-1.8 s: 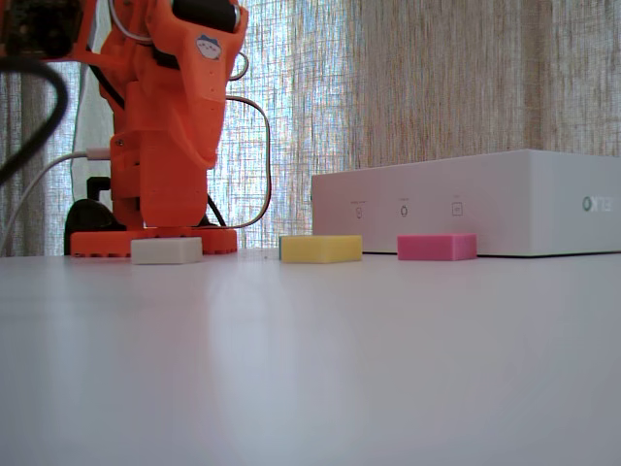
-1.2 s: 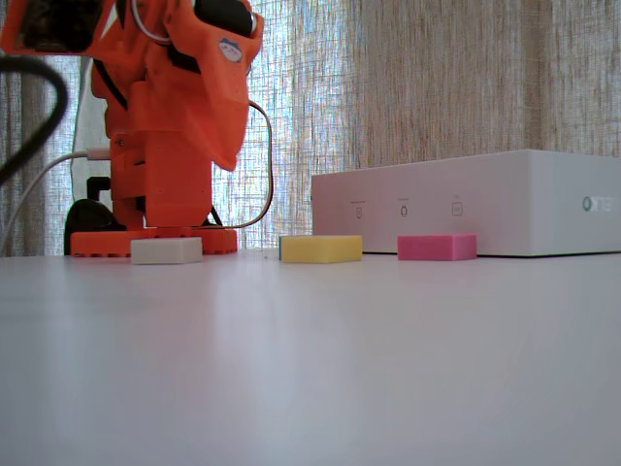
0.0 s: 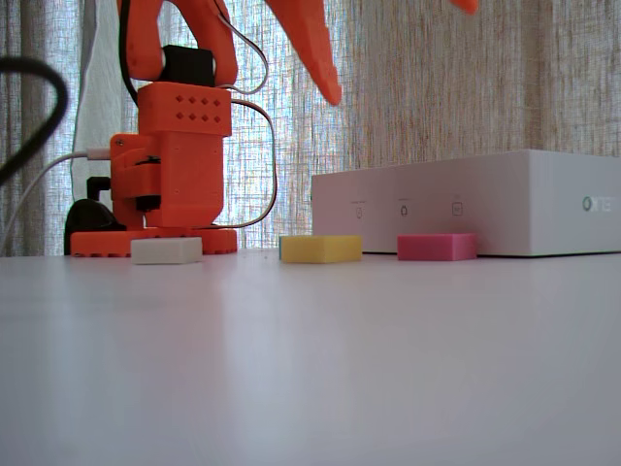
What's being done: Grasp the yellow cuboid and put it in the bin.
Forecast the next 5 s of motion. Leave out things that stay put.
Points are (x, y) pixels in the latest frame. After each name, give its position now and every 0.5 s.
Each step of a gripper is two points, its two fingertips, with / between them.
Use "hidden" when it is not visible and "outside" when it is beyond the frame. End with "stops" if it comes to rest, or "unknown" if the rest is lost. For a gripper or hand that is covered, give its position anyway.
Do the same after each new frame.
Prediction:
yellow cuboid: (321, 249) (321, 249) (321, 249) (321, 249) (321, 249) (319, 249) (425, 63) (522, 0) hidden hidden hidden
orange gripper: (336, 104)/(473, 13) (310, 170)/(440, 108) (284, 235)/(407, 204) (279, 258)/(385, 250) (285, 260)/(372, 260) (296, 256)/(346, 260) (403, 90)/(458, 56) outside (407, 177)/(458, 173) outside outside

